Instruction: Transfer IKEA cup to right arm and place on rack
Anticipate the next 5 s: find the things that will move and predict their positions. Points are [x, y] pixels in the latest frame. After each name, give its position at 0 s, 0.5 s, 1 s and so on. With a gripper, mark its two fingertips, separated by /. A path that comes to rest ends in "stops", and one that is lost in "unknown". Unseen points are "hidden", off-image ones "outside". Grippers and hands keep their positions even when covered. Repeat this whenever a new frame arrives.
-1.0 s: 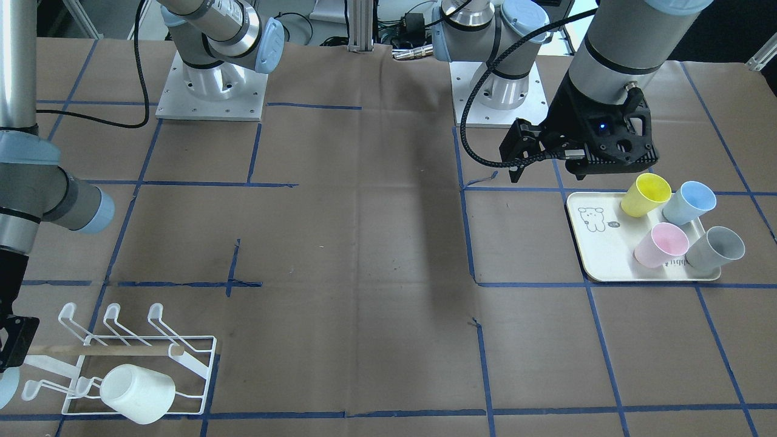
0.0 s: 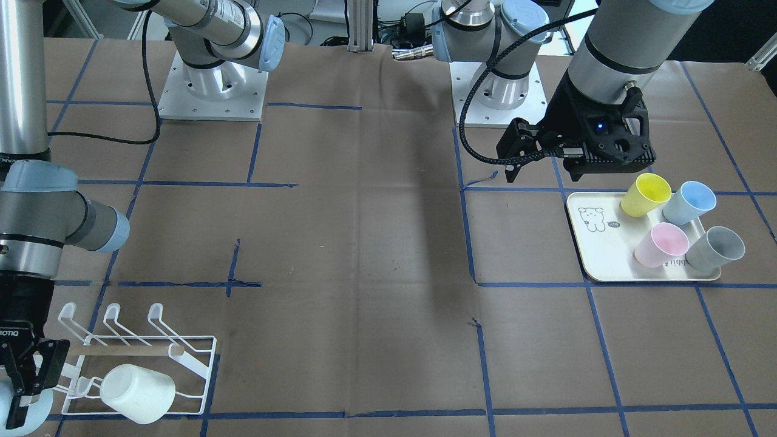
pale blue cup: [17, 409] [27, 406] [36, 399] [46, 393] [57, 398] stops
robot's right gripper: [8, 427]/outside [25, 425]/outside [32, 418]/outside [34, 414]/outside [28, 410]/outside outside [32, 311]/outside [116, 241]/[57, 240] [184, 187]/[129, 190] [217, 145]/[160, 146] [227, 106]/[169, 103]

